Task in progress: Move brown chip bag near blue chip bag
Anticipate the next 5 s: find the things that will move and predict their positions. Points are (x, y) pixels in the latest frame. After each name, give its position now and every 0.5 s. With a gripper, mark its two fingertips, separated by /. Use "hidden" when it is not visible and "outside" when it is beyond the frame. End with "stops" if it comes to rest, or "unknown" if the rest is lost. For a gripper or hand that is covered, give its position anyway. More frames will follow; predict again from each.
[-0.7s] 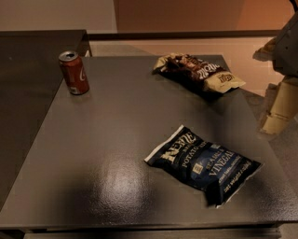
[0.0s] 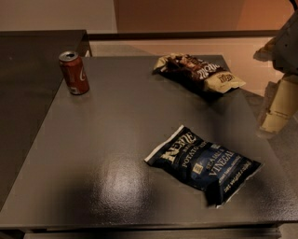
brown chip bag: (197, 73) (197, 73) (197, 73) (197, 73) (197, 73) (198, 73) (198, 70) (199, 71) (200, 72) (190, 78) (177, 89)
robot gripper: (264, 134)/(256, 56) (245, 123)/(249, 56) (226, 111)/(242, 56) (211, 102)/(236, 56) (204, 100)/(230, 59) (203, 98)/(225, 62) (208, 93)/(225, 68) (215, 88)/(225, 72) (221, 83)/(225, 77) (214, 83)/(217, 77) (207, 90)/(210, 83)

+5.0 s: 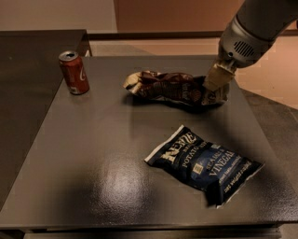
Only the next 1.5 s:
brown chip bag: (177, 89) (172, 102) (170, 109) (169, 113)
robot gripper: (207, 90)/(210, 83) (204, 104)/(207, 97) (201, 112)/(206, 100) (199, 117)/(205, 98)

